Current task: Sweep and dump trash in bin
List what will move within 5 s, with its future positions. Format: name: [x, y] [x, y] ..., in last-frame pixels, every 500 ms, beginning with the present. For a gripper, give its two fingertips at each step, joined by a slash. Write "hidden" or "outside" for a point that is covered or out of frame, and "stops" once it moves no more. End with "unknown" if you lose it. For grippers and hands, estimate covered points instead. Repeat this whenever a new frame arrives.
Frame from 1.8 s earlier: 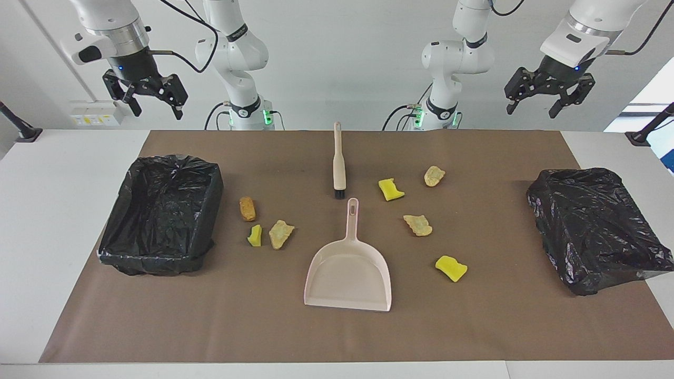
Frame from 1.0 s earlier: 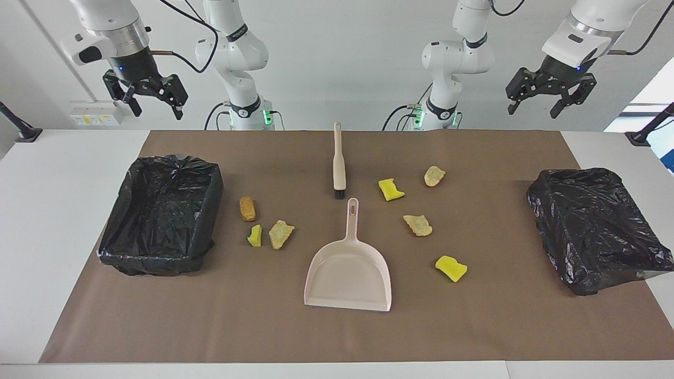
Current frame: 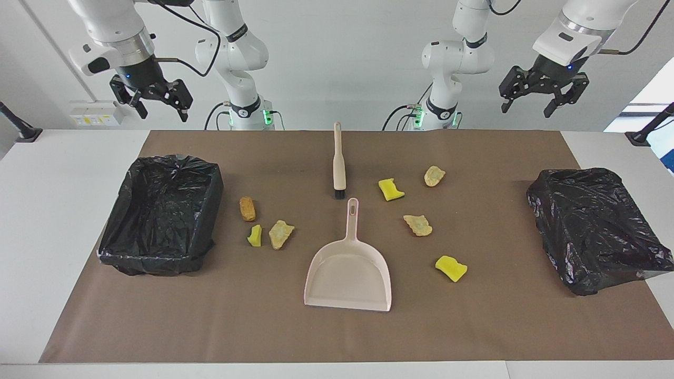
pink dustpan: [349, 268] [349, 268] [349, 268] [349, 268] [349, 268] [347, 268] [338, 268] [307, 265] [275, 261] [292, 235] [316, 211]
beige hand brush: [339, 164] [339, 164] [339, 164] hidden hidden hidden [348, 160] [375, 177] [413, 204] [470, 248] [487, 261]
large yellow sponge piece: [451, 267] [451, 267] [451, 267] [451, 267] [451, 267] [451, 267] [451, 267] [451, 267] [451, 267] [451, 267] [438, 258]
robot's left gripper: [490, 110]/[529, 115] [409, 124]/[443, 130] [355, 133]/[383, 138] [331, 140]/[356, 145] [328, 144]/[352, 148] [336, 149]/[343, 150] [340, 147]/[347, 148] [373, 157]/[381, 158] [430, 195]/[439, 197] [495, 236]/[504, 239] [504, 247]/[512, 251]
robot's right gripper: [156, 134]/[192, 137] [207, 190]/[240, 198] [278, 213]/[308, 219] [316, 215]/[346, 220] [333, 216]/[363, 219] [338, 217]/[362, 219] [342, 218]/[352, 219] [309, 210]/[320, 211] [244, 202]/[255, 199] [256, 202]/[262, 193] [274, 187]/[278, 178]

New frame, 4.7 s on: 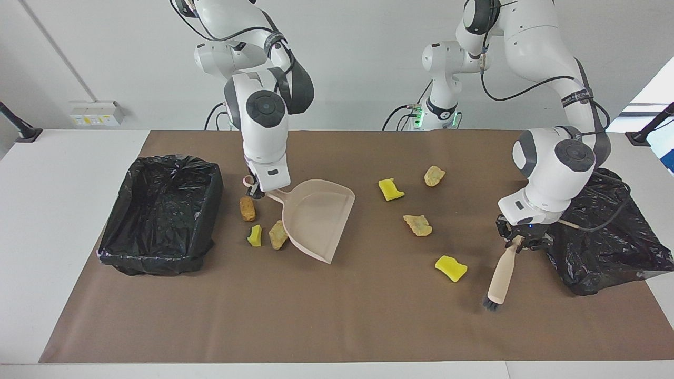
pink dustpan: [313, 216] [319, 206] [325, 197] [331, 189] [332, 189] [332, 189] [332, 187] [334, 183] stops
beige hand brush: [503, 273] [473, 252] [442, 231] [411, 209] [375, 184] [361, 168] [383, 161] [428, 161] [454, 161] [419, 165] [380, 166]
notched yellow sponge piece: [391, 189] [391, 189] [391, 189] [388, 187] [372, 171] [369, 172] [371, 184] [373, 182] [376, 181] [376, 181] [360, 179]
large yellow sponge piece: [451, 267] [427, 250] [403, 233] [380, 218] [354, 211] [347, 196] [374, 192] [425, 193] [457, 195] [424, 197] [380, 198]
rounded bread piece: [434, 176] hidden hidden hidden [434, 176] [434, 176] [434, 176] [434, 176] [428, 176] [409, 177] [375, 176]
flat bread piece: [418, 224] [412, 218] [406, 212] [395, 204] [358, 184] [339, 176] stops
robot's left gripper: [508, 247]/[517, 251] [491, 239]/[499, 244] [462, 213]/[468, 218] [425, 191]/[431, 196] [386, 168]/[392, 172] [375, 144]/[380, 148] [407, 136]/[414, 139] [451, 138]/[459, 138] [451, 143]/[458, 143] [395, 148]/[402, 148] [356, 139]/[363, 141]
robot's right gripper: [261, 195]/[267, 186] [273, 179]/[277, 172] [282, 172]/[286, 164] [286, 170]/[290, 163] [288, 170]/[291, 163] [288, 170]/[292, 163] [288, 173]/[290, 166] [292, 178]/[293, 170] stops

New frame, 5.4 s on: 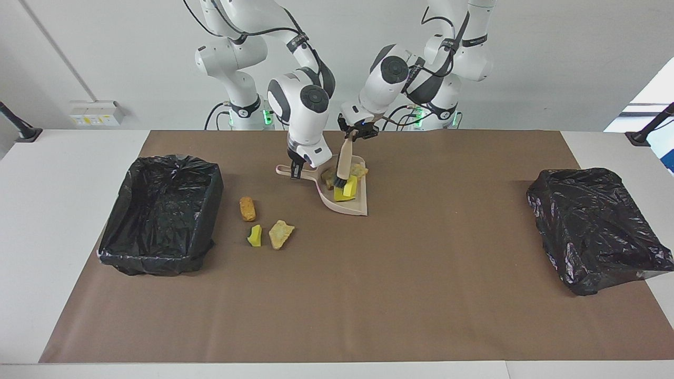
pink dustpan: [338, 183] [338, 183] [338, 183] [334, 184] [306, 180] [230, 177] [149, 189] [112, 196] [102, 191] [95, 179] [96, 163]
beige hand brush: [345, 157] [337, 144] [334, 123] [352, 119] [364, 122] [359, 131] [355, 139] [357, 143] stops
notched yellow sponge piece: [351, 184] [346, 172] [343, 162] [339, 160] [315, 153] [245, 147] [167, 160] [143, 172] [148, 178] [160, 183] [162, 186]
large yellow sponge piece: [343, 194] [343, 188] [345, 188] [341, 188] [312, 185] [237, 183] [154, 193] [125, 203] [135, 206] [144, 210] [144, 214]
rounded bread piece: [358, 171] [357, 172] [355, 172] [352, 173] [327, 170] [256, 166] [178, 178] [148, 188] [157, 197] [172, 206] [173, 206]
flat bread piece: [330, 178] [329, 178] [330, 177] [327, 176] [299, 169] [225, 164] [145, 175] [117, 183] [125, 180] [149, 180] [148, 196]
robot's left gripper: [344, 137]/[351, 139] [336, 119]/[342, 121] [335, 99]/[341, 101] [350, 96]/[356, 97] [361, 103]/[368, 102] [349, 116]/[355, 115] [349, 124]/[355, 123] [351, 127]/[357, 127] [355, 137]/[369, 137] [366, 147]/[393, 149] [406, 142]/[439, 146]
robot's right gripper: [294, 179]/[295, 171] [294, 178]/[295, 170] [293, 178]/[295, 170] [292, 178]/[294, 170] [261, 164]/[265, 156] [176, 156]/[182, 147] [79, 166]/[88, 158] [41, 175]/[49, 166] [35, 176]/[40, 166] [20, 159]/[25, 148] [15, 137]/[21, 127]

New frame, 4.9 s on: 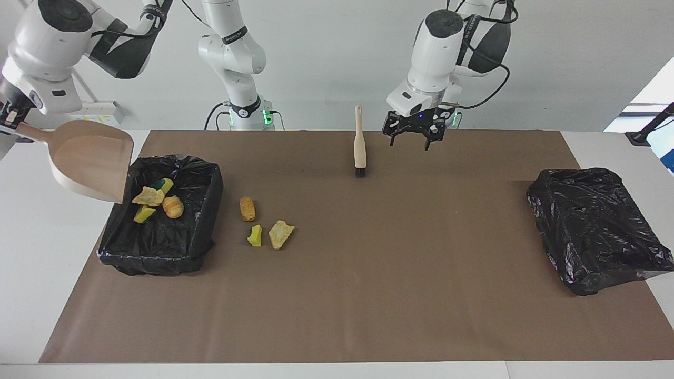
pink dustpan: [84, 158] [133, 180] [204, 205] [305, 242] [353, 256] [365, 257] stops
robot's left gripper: [396, 144]/[428, 148] [446, 129]/[483, 134] [474, 123]/[512, 127] [481, 120]/[520, 123] [488, 121]/[526, 123] [498, 122]/[536, 123] [502, 123]/[540, 124] [483, 150]/[522, 154] [419, 202]/[455, 211] [370, 214]/[400, 226] [358, 218]/[386, 229]
robot's right gripper: [6, 132]/[12, 122] [95, 156]/[104, 149] [217, 178]/[228, 173] [303, 199]/[314, 199] [361, 205]/[371, 206] [363, 209]/[377, 210] [352, 167]/[382, 167] [355, 133]/[381, 134] [345, 122]/[369, 122] [347, 121]/[369, 121] [355, 125]/[361, 125]

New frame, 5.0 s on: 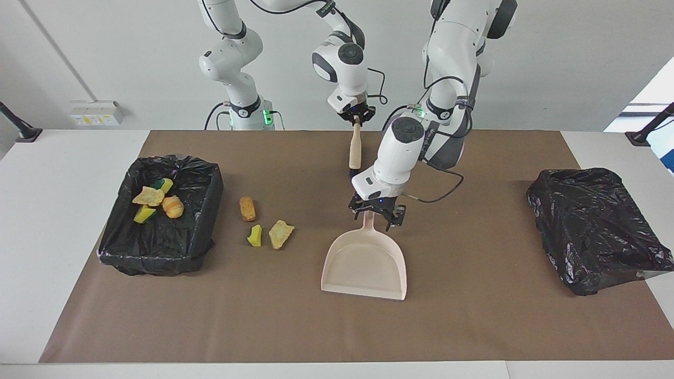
pink dustpan: [365, 257] [356, 258] [356, 259] [364, 247] [366, 228] [358, 216] stops
beige hand brush: [356, 146] [328, 143] [277, 154] [238, 186] [250, 203] [296, 201] [312, 192] [291, 203] [293, 217] [324, 205] [312, 182]
golden brown nugget: [247, 208] [247, 208] [247, 208] [247, 208] [263, 205] [307, 198] [314, 194] [318, 192] [319, 193] [319, 194] [322, 197]
small yellow-green sponge piece: [255, 236] [255, 236] [255, 236] [255, 236] [262, 237] [302, 238] [304, 242] [306, 246] [316, 241] [342, 220] [353, 211]
wedge-shaped bread piece: [280, 234] [280, 234] [280, 234] [280, 234] [280, 234] [317, 241] [325, 245] [329, 246] [331, 245] [345, 241] [352, 239]
robot's left gripper: [357, 218]/[385, 229] [358, 221]/[373, 227] [367, 224]/[376, 228] [393, 220]/[400, 227] [398, 210]/[401, 219] [388, 202]/[391, 210] stops
robot's right gripper: [355, 125]/[361, 125] [340, 121]/[347, 122] [275, 122]/[283, 123] [223, 157]/[232, 157] [241, 173]/[249, 172] [290, 172]/[298, 170] [317, 168]/[324, 166] [277, 166]/[285, 164] [270, 197]/[278, 196] [310, 174]/[317, 172] [305, 149]/[313, 147]

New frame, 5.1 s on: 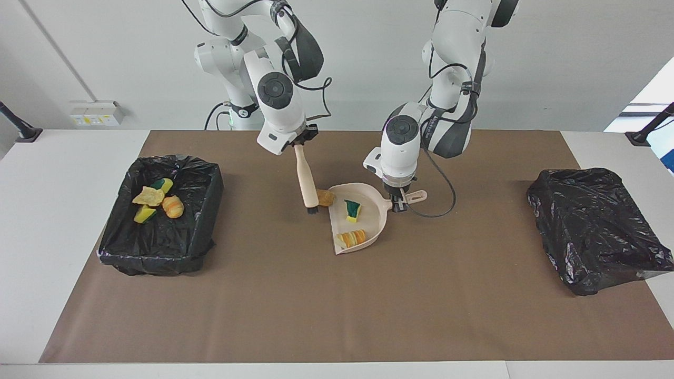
pink dustpan: [361, 215] [362, 215] [364, 215] [373, 219] [410, 227] [495, 217] [581, 206] [631, 206] [646, 207] [661, 199] [670, 188]
beige hand brush: [305, 178] [289, 181] [323, 179] [333, 174] [334, 164] stops
golden brown nugget: [323, 198] [318, 205] [341, 214] [357, 220] [394, 226] [480, 217] [566, 203] [615, 203] [623, 205] [613, 207] [581, 225]
small yellow-green sponge piece: [353, 211] [353, 211] [366, 210] [379, 214] [415, 222] [499, 212] [584, 197] [635, 197] [640, 199] [645, 192] [651, 181]
wedge-shaped bread piece: [352, 239] [353, 239] [356, 238] [365, 243] [402, 252] [493, 245] [588, 230] [640, 229] [632, 232] [596, 254] [596, 254]
robot's left gripper: [392, 202]/[395, 210] [393, 202]/[396, 211] [395, 202]/[398, 211] [401, 205]/[404, 213] [440, 216]/[443, 225] [531, 204]/[537, 214] [622, 180]/[632, 189] outside outside outside outside
robot's right gripper: [294, 145]/[302, 143] [280, 150]/[288, 149] [320, 152]/[327, 150] [336, 148]/[343, 147] [330, 134]/[338, 134] [334, 132]/[341, 132] [331, 136]/[338, 137] [334, 137]/[341, 137] [334, 139]/[341, 139] [330, 144]/[348, 144] [292, 175]/[321, 175]

